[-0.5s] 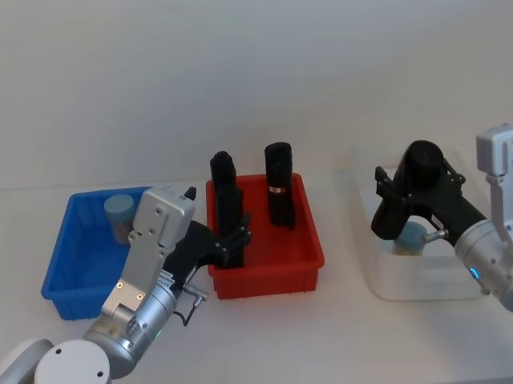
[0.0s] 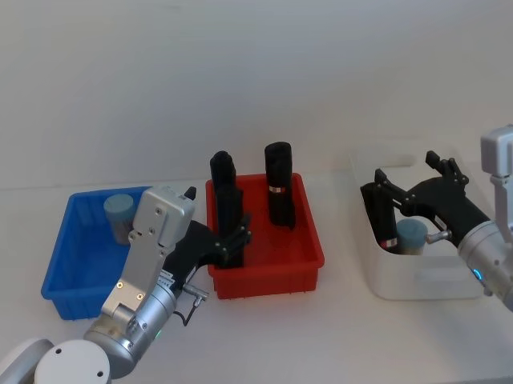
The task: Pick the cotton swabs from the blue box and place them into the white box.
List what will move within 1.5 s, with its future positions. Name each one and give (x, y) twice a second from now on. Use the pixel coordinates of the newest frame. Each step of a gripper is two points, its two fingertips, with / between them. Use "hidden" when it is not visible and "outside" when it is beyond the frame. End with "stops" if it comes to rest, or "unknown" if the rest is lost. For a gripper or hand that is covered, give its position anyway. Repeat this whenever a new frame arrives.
black folded umbrella: (381, 221) (378, 228) (377, 232) (377, 232)
robot's right gripper: (378, 174)/(427, 156) (381, 169)/(430, 150) (382, 166)/(432, 147) (383, 165)/(432, 147)

